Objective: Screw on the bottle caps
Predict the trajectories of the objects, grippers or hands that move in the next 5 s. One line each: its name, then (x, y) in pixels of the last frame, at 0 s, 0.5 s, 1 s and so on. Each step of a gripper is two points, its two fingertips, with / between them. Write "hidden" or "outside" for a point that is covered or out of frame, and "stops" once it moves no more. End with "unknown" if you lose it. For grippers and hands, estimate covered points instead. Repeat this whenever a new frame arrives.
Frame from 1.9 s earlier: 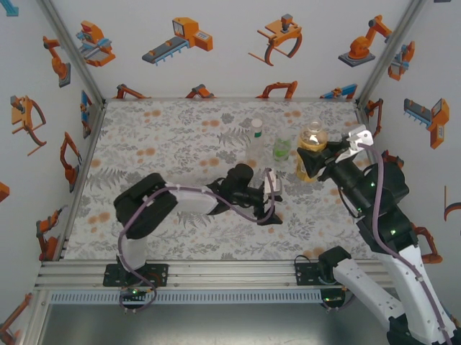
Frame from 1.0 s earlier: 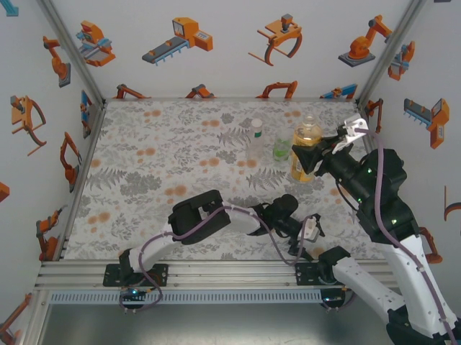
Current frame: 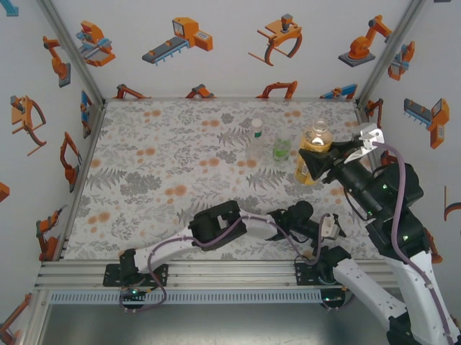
yellow-labeled plastic bottle: (313, 153) (318, 160) (318, 160) (319, 160) (319, 160) (317, 160) (312, 162) (313, 164) (314, 164) stops
robot's left gripper: (350, 242)/(343, 261) (349, 224)/(349, 238) (316, 192)/(319, 204) (295, 195)/(295, 214) (310, 218)/(304, 240) (327, 233)/(318, 256) (339, 239)/(332, 262) (337, 240)/(328, 261) (341, 234)/(333, 257) (348, 207)/(351, 232) (339, 185)/(351, 207)
robot's right gripper: (308, 139)/(322, 133) (313, 145)/(326, 138) (313, 145)/(327, 138) (314, 145)/(328, 139) (314, 145)/(328, 139) (314, 146)/(328, 139) (306, 148)/(318, 141) (308, 153)/(321, 144) (307, 153)/(320, 144) (311, 154)/(324, 145) (311, 153)/(324, 144)

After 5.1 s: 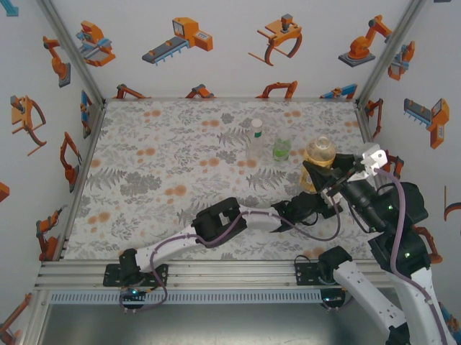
yellow-labeled plastic bottle: (318, 165) (321, 158) (314, 155) (289, 152) (264, 147) (259, 145) (260, 144) (260, 146) (243, 137) (217, 142) (207, 150)
robot's left gripper: (333, 182)/(347, 203) (305, 178)/(320, 197) (277, 174)/(293, 195) (256, 155)/(266, 185) (260, 145)/(265, 176) (266, 142)/(267, 166) (268, 146)/(267, 163) (271, 148)/(269, 163) (251, 142)/(254, 155) (213, 149)/(220, 161) (204, 158)/(211, 170)
robot's right gripper: (312, 153)/(325, 144) (314, 149)/(328, 142) (307, 140)/(321, 134) (278, 146)/(288, 137) (265, 136)/(269, 126) (260, 137)/(262, 126) (260, 136)/(262, 125) (260, 138)/(263, 126) (278, 133)/(291, 120) (292, 153)/(306, 153) (309, 177)/(318, 180)

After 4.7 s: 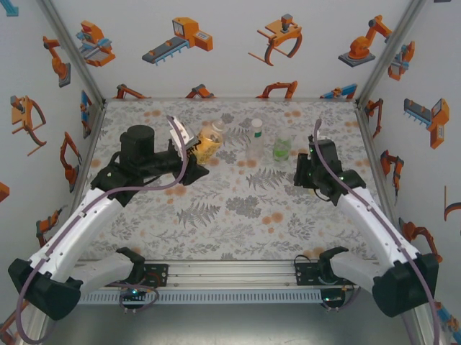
yellow-labeled plastic bottle: (206, 144) (207, 154) (207, 156) (207, 156) (207, 156) (207, 156) (207, 156) (207, 156) (207, 156) (207, 156) (208, 160)
robot's left gripper: (204, 150)/(211, 163) (205, 161)/(211, 172) (205, 161)/(211, 173) (205, 161)/(211, 173) (205, 161)/(211, 173) (205, 161)/(211, 173) (205, 162)/(211, 173) (205, 162)/(211, 173) (205, 162)/(211, 173) (205, 162)/(211, 173) (207, 165)/(212, 177)
robot's right gripper: (297, 167)/(308, 168) (309, 181)/(319, 184) (308, 179)/(319, 181) (309, 179)/(319, 182) (310, 179)/(319, 181) (310, 179)/(319, 181) (311, 177)/(320, 179) (310, 178)/(319, 180) (310, 179)/(319, 181) (311, 178)/(319, 179) (311, 165)/(318, 167)

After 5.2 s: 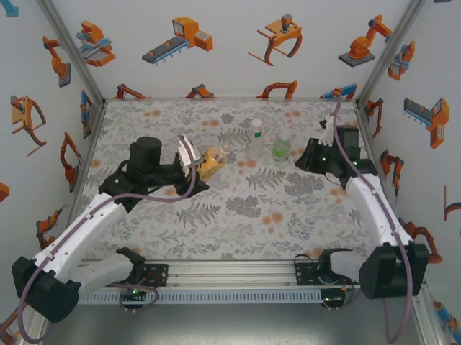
yellow-labeled plastic bottle: (210, 163) (212, 182) (217, 192) (218, 196) (218, 197) (217, 196) (216, 196) (215, 195) (214, 195) (215, 190) (217, 186)
pale yellow bottle cap: hidden (271, 163) (258, 185) (248, 192) (245, 192) (243, 192) (241, 191) (239, 190) (236, 189) (236, 182) (237, 175)
robot's left gripper: (208, 167)/(213, 180) (213, 180)/(215, 195) (215, 191)/(216, 206) (216, 195)/(216, 211) (216, 196)/(216, 211) (216, 196)/(216, 211) (215, 197)/(215, 213) (213, 195)/(213, 210) (212, 194)/(213, 210) (210, 193)/(212, 208) (214, 185)/(217, 200)
robot's right gripper: (299, 152)/(307, 153) (271, 156)/(274, 149) (259, 187)/(258, 175) (243, 198)/(241, 186) (240, 198)/(238, 187) (239, 199)/(237, 187) (236, 197)/(234, 186) (233, 189)/(234, 178) (232, 179)/(236, 172) (234, 170)/(239, 168) (241, 158)/(246, 157)

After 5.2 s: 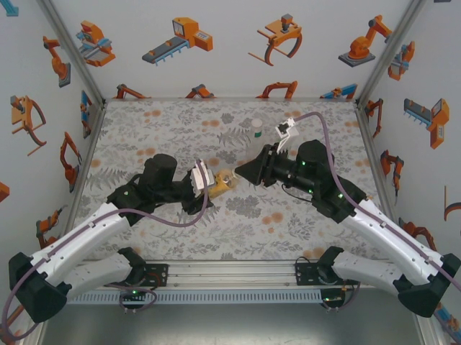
yellow-labeled plastic bottle: (218, 184) (220, 179) (223, 174) (224, 172) (225, 172) (226, 175) (229, 188) (229, 197) stops
pale yellow bottle cap: (237, 172) hidden hidden hidden hidden hidden (249, 180) (250, 190) stops
robot's left gripper: (216, 185)/(219, 199) (218, 182)/(222, 196) (222, 174)/(227, 188) (224, 171)/(229, 185) (227, 172)/(231, 186) (228, 172)/(232, 187) (230, 190)/(230, 205) (231, 199)/(230, 214) (232, 199)/(230, 214) (232, 199)/(230, 214) (231, 193)/(230, 208)
robot's right gripper: (242, 155)/(248, 154) (241, 152)/(247, 151) (246, 144)/(253, 145) (247, 141)/(254, 143) (246, 145)/(254, 147) (247, 145)/(262, 145) (259, 181)/(265, 163) (249, 198)/(249, 177) (245, 195)/(244, 179) (244, 192)/(244, 181) (245, 181)/(248, 172)

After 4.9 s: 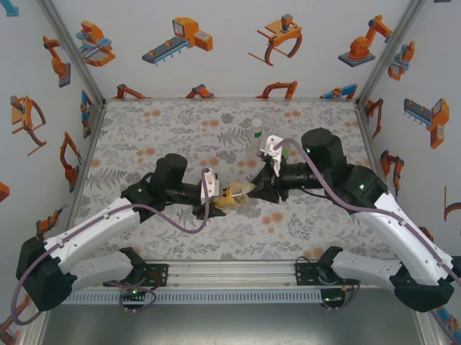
yellow-labeled plastic bottle: (229, 196) (230, 185) (230, 175) (230, 186) (229, 201) (229, 200) (226, 193) (224, 187) (227, 190) (230, 196) (229, 196)
pale yellow bottle cap: (249, 189) hidden hidden (251, 178) (249, 196) (248, 195) (245, 187) (243, 179) (246, 185) (249, 190) (248, 189)
robot's left gripper: (231, 195)/(230, 210) (228, 179)/(231, 194) (229, 173)/(232, 188) (231, 186)/(232, 201) (229, 202)/(226, 218) (229, 202)/(226, 218) (227, 196)/(227, 211) (224, 187)/(226, 202) (229, 192)/(229, 208) (230, 198)/(228, 213) (231, 198)/(228, 213)
robot's right gripper: (244, 185)/(246, 176) (248, 158)/(256, 158) (250, 154)/(264, 159) (254, 169)/(265, 156) (249, 200)/(249, 180) (245, 199)/(244, 186) (243, 182)/(247, 175) (246, 164)/(252, 166) (247, 177)/(257, 164) (243, 197)/(243, 179) (241, 190)/(242, 179)

